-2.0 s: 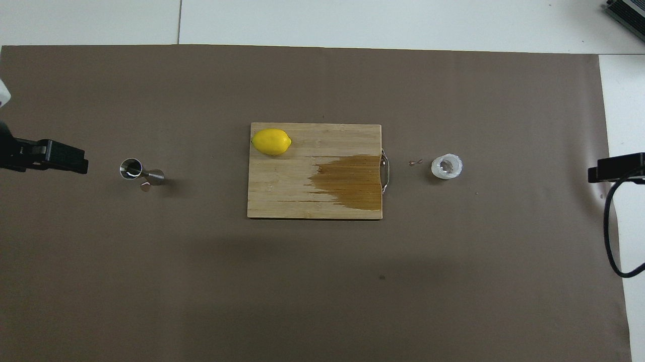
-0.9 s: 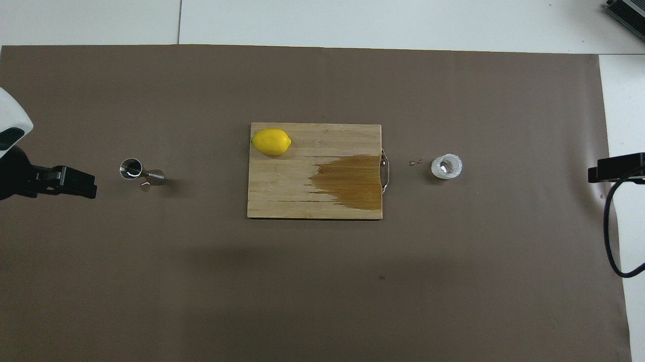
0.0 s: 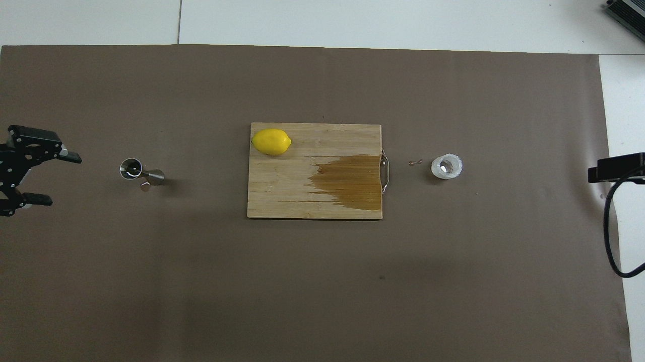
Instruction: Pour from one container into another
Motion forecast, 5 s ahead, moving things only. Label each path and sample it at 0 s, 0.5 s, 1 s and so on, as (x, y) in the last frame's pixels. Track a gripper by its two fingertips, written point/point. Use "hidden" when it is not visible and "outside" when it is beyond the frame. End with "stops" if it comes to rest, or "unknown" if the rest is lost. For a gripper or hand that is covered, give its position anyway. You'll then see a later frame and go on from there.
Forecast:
metal jigger: (140, 172) (140, 172) (140, 172) (140, 172) (140, 172) (140, 172) (140, 172) (142, 172) (143, 169) (150, 155) (208, 146)
robot's left gripper: (75, 159)/(48, 198) (68, 142)/(69, 188) (82, 157)/(98, 191) (102, 165)/(122, 191) (119, 161)/(140, 187) (116, 160)/(138, 185) (122, 162)/(140, 182) (127, 165)/(139, 178) (128, 164)/(139, 177) (128, 145)/(140, 160) (193, 136)/(204, 152)

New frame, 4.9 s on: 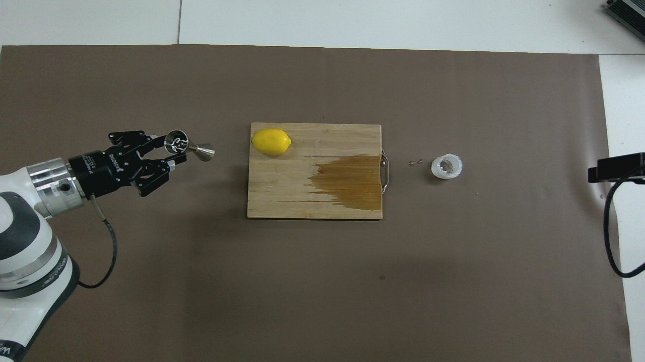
metal jigger: (187, 146) (255, 148) (298, 166) (326, 164) (348, 163) (346, 167) stops
robot's left gripper: (171, 137)/(182, 153) (247, 140)/(261, 155) (288, 161)/(305, 173) (332, 161)/(349, 174) (339, 157)/(355, 169) (340, 160)/(358, 173) (334, 156)/(359, 174) (330, 138)/(363, 164) (319, 113)/(348, 144) (311, 118)/(328, 158) (272, 133)/(273, 177)

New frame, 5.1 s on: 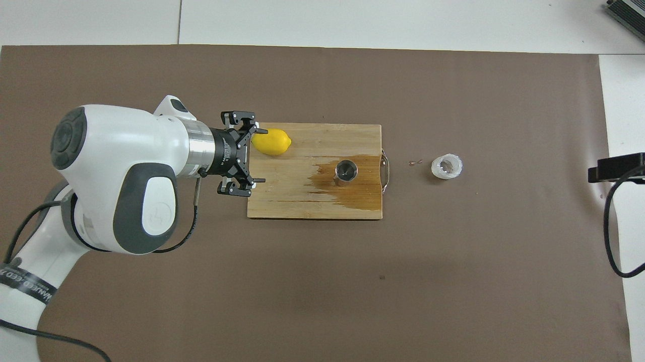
robot's left gripper: (262, 132)/(261, 176) (201, 133)/(178, 171) (158, 150)/(116, 166) (117, 156)/(65, 159) (112, 159)/(60, 161) (95, 156)/(39, 156) (98, 160)/(42, 160) (85, 173)/(26, 173) stops
robot's right gripper: outside/(595, 175) outside/(595, 175) outside/(595, 175) outside/(600, 192) (641, 173)/(593, 199) (595, 172)/(564, 206) (567, 155)/(545, 190) (510, 135)/(494, 166) (503, 130)/(487, 161) (499, 129)/(484, 160) (472, 137)/(462, 168)

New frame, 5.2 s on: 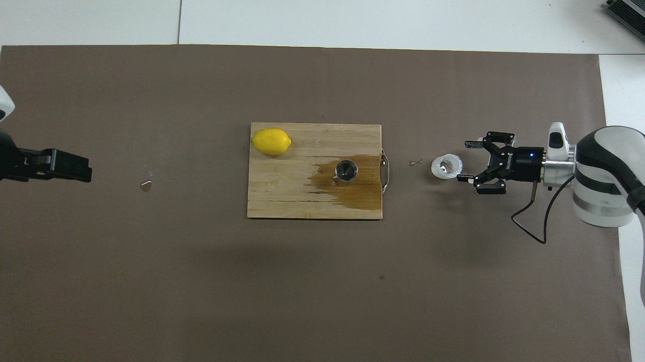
small translucent cup: (446, 166) (446, 166) (446, 166) (447, 166) (447, 165) (426, 161) (393, 166) (373, 168) (366, 166) (360, 165) (356, 167)
robot's right gripper: (464, 145)/(457, 176) (455, 149)/(449, 181) (447, 151)/(441, 182) (438, 153)/(433, 181) (433, 159)/(431, 173) (413, 155)/(411, 167) (379, 169)/(376, 182) (372, 165)/(368, 178) (364, 157)/(361, 171) (362, 151)/(361, 165) (358, 155)/(358, 168)

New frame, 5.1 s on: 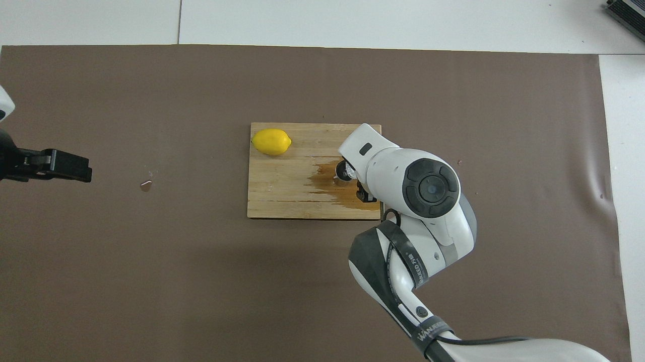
small translucent cup: (356, 167) (356, 167) (356, 167) (356, 166) (367, 162) (413, 155) (452, 159) (469, 167) (473, 173) stops
robot's right gripper: (358, 155)/(358, 168) (358, 155)/(358, 168) (359, 154)/(359, 168) (358, 153)/(357, 167) (361, 155)/(359, 169) (400, 152)/(398, 165) (440, 154)/(438, 167) (453, 163)/(452, 175) (460, 161)/(458, 188) (477, 156)/(474, 190) (519, 169)/(509, 202)

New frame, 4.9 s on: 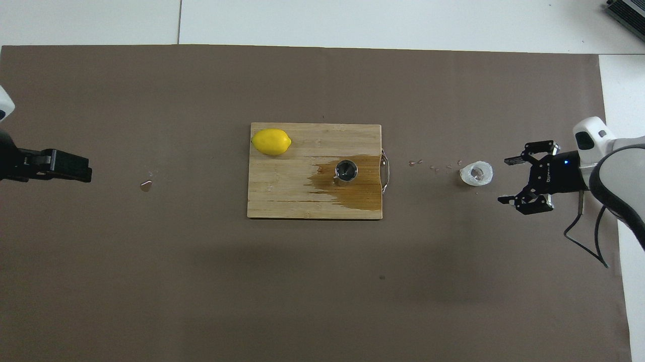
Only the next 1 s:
robot's right gripper: (506, 162)/(500, 198) (538, 184)/(516, 209) (559, 198)/(517, 207)

